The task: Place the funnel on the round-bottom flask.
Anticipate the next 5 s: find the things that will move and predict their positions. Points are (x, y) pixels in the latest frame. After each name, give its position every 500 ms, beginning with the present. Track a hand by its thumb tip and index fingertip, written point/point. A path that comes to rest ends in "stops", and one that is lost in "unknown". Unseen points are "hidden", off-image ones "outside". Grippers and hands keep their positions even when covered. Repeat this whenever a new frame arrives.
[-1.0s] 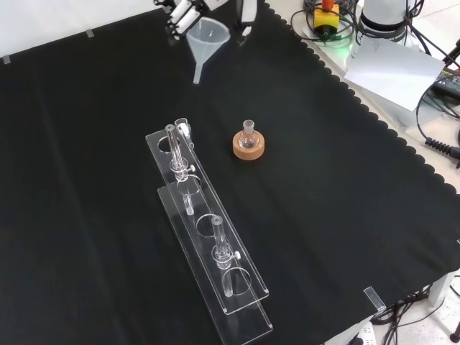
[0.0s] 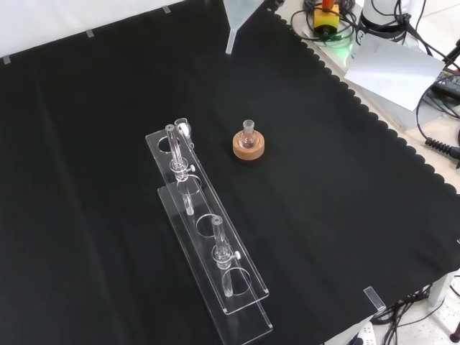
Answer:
translucent plastic funnel: (241, 6) (242, 27) (242, 51) (246, 72) (251, 83) (252, 89) (253, 93) (253, 94) (252, 95) (251, 97) (250, 99)
white robot hand: (273, 10)/(208, 0) (273, 29)/(211, 25) (272, 51)/(213, 53) (275, 71)/(218, 77) (279, 82)/(224, 90) (281, 87)/(226, 95) (280, 92)/(227, 100) (280, 94)/(227, 101) (279, 95)/(225, 102) (277, 97)/(224, 105) (277, 99)/(224, 107)

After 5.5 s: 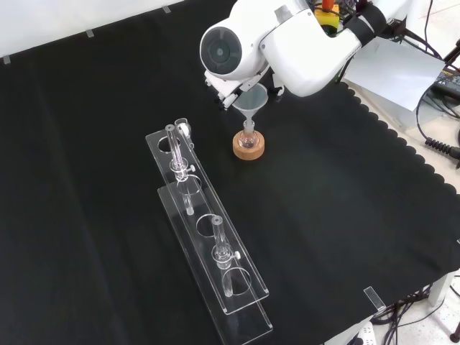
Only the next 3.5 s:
translucent plastic funnel: (250, 101) (248, 103) (247, 102) (248, 103) (248, 108) (247, 113) stops
white robot hand: (277, 101)/(224, 109) (275, 101)/(222, 110) (274, 101)/(222, 110) (276, 100)/(222, 111) (277, 100)/(220, 111) (279, 99)/(218, 112) (277, 91)/(214, 101) (262, 75)/(200, 79)

